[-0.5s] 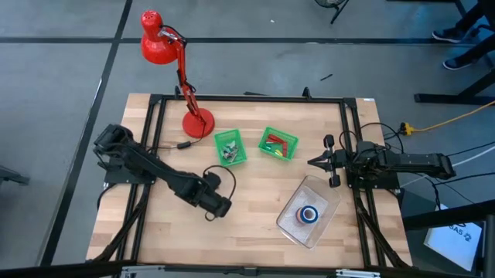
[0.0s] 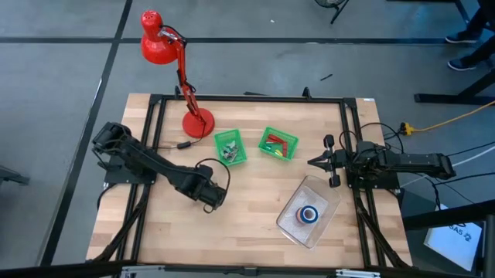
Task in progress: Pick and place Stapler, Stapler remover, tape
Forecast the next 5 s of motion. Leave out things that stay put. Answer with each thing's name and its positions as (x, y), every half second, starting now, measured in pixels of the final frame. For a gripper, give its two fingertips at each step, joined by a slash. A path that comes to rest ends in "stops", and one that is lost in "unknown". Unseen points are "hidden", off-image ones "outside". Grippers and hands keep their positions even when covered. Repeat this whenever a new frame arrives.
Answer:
dark metal stapler remover: hidden hidden hidden hidden (233, 174) hidden hidden hidden hidden (228, 142) (228, 142)
robot's left gripper: (202, 190)/(210, 193) (206, 190)/(211, 191) (210, 194)/(210, 194) (218, 196)/(218, 196) (226, 181)/(226, 181) (228, 153)/(228, 153) (220, 139)/(221, 139) (218, 130)/(224, 133) (202, 125)/(212, 128) (195, 128)/(202, 134) (192, 132)/(197, 140)

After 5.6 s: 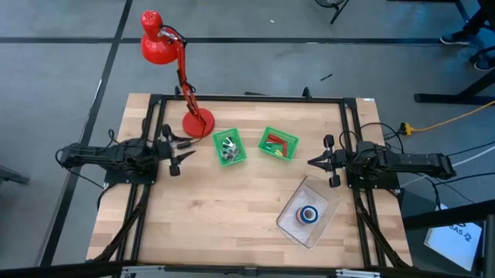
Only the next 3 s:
robot's left gripper: (194, 140)/(197, 151) (197, 151)/(197, 162) (199, 157)/(198, 168) stops

